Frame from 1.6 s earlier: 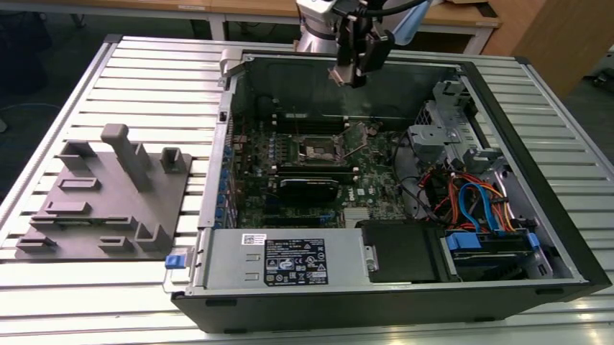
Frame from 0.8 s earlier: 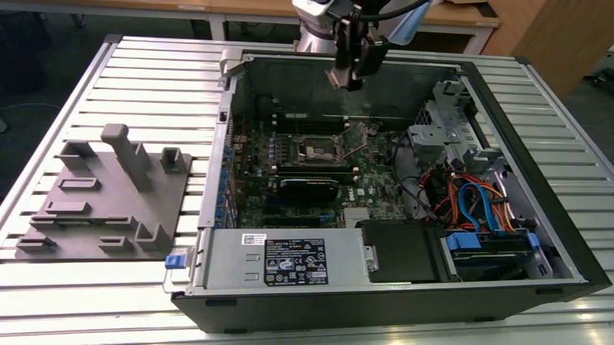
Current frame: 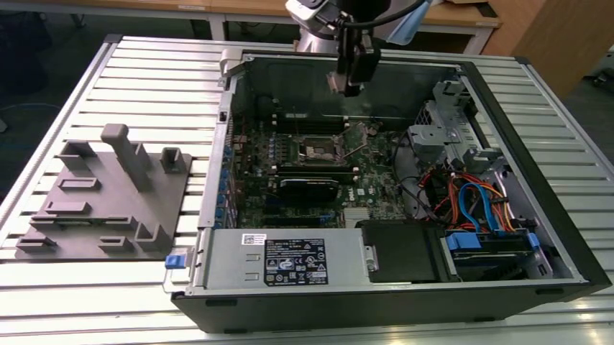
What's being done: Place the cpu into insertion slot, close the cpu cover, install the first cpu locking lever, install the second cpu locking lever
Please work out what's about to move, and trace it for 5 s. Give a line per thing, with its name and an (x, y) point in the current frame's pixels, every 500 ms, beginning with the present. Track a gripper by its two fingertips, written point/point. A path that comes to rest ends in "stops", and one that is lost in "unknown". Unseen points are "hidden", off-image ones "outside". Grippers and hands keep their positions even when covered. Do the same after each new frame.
square silver cpu: (340, 82) (339, 83) (339, 84) (339, 84) (339, 85) (338, 88) (337, 92) (337, 96) (336, 99) stops
gripper: (348, 103)/(342, 84) (346, 106)/(342, 87) (345, 106)/(340, 87) (345, 106)/(340, 87) (345, 106)/(340, 87) (345, 108)/(340, 89) (344, 112)/(339, 93) (343, 116)/(339, 98) (342, 119)/(339, 100) stops

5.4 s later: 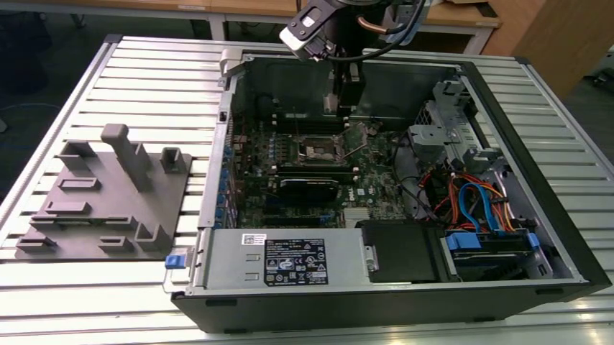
square silver cpu: (336, 103) (336, 103) (335, 104) (335, 108) (334, 111) (333, 113) (331, 115) (330, 117) (329, 120) (327, 124) (325, 127)
gripper: (340, 122)/(337, 104) (340, 122)/(337, 104) (340, 124)/(336, 105) (339, 127)/(335, 108) (338, 130)/(334, 111) (336, 134)/(332, 115) (336, 135)/(332, 117) (336, 135)/(332, 117) (335, 137)/(331, 119) (332, 140)/(328, 122) (330, 144)/(326, 126)

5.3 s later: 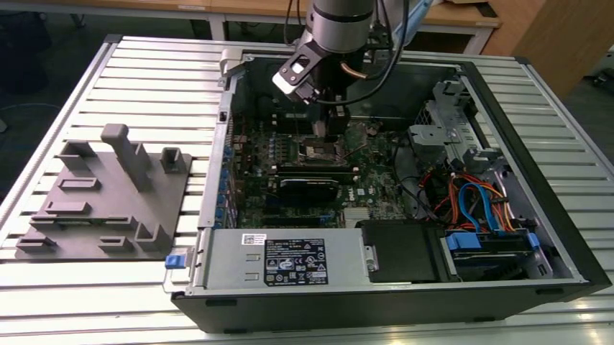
square silver cpu: (324, 128) (323, 131) (323, 135) (322, 138) (321, 141) (321, 143) stops
gripper: (329, 146)/(325, 128) (327, 149)/(324, 131) (325, 152)/(322, 134) (324, 156)/(321, 138) (324, 158)/(321, 140) (323, 160)/(320, 142) stops

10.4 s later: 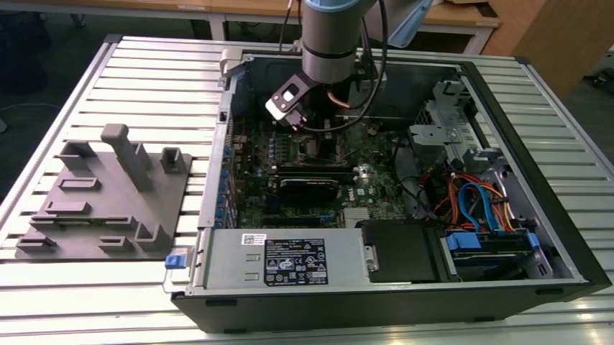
gripper: (321, 164)/(318, 144) (321, 161)/(319, 141) (321, 155)/(319, 143) (320, 149)/(320, 146) stops

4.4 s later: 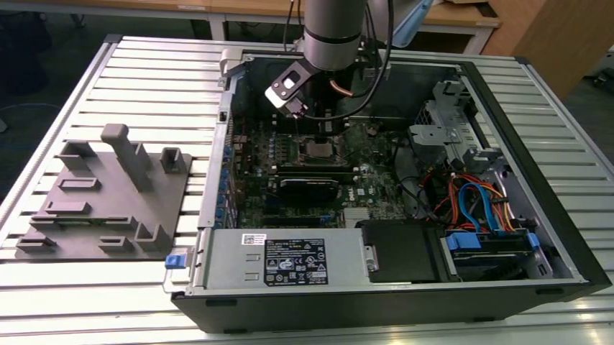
gripper: (319, 147)/(319, 147) (319, 147)/(319, 147) (320, 146)/(320, 146) (320, 142)/(320, 142) (321, 139)/(321, 139) (321, 136)/(321, 136) (321, 134)/(321, 134) stops

